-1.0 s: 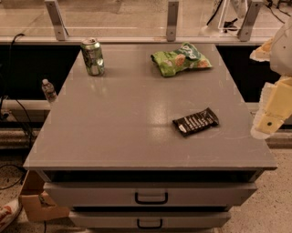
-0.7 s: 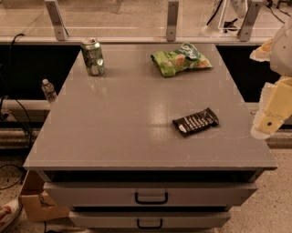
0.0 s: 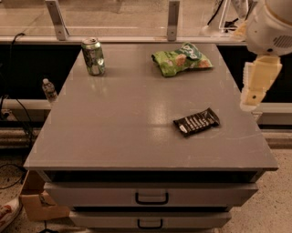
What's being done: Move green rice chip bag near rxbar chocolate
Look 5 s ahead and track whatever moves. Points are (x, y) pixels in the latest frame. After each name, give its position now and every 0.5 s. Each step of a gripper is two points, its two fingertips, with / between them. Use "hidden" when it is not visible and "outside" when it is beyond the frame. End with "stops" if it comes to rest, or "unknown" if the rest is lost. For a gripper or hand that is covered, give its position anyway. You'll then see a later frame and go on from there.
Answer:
robot gripper with yellow fingers: (247, 108)/(232, 37) (234, 95)/(218, 31) (221, 82)/(204, 25) (209, 74)/(194, 22) (201, 75)/(189, 24) (197, 75)/(186, 26) (193, 77)/(182, 28) (188, 76)/(179, 35) (183, 72)/(176, 48) (182, 67)/(177, 52) (184, 61)/(179, 49)

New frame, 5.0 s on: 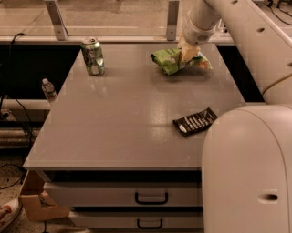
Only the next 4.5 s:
green rice chip bag: (181, 61) (182, 56) (185, 64) (190, 78) (194, 92) (195, 97) (194, 96) stops
robot gripper with yellow fingers: (184, 61)/(179, 49) (186, 57)/(181, 45) (189, 65)/(183, 53) (193, 78)/(187, 66) (196, 92)/(190, 79) (196, 98)/(190, 85) (195, 97)/(189, 84) (196, 99)/(186, 79) (200, 109)/(181, 68) (213, 113)/(190, 61)

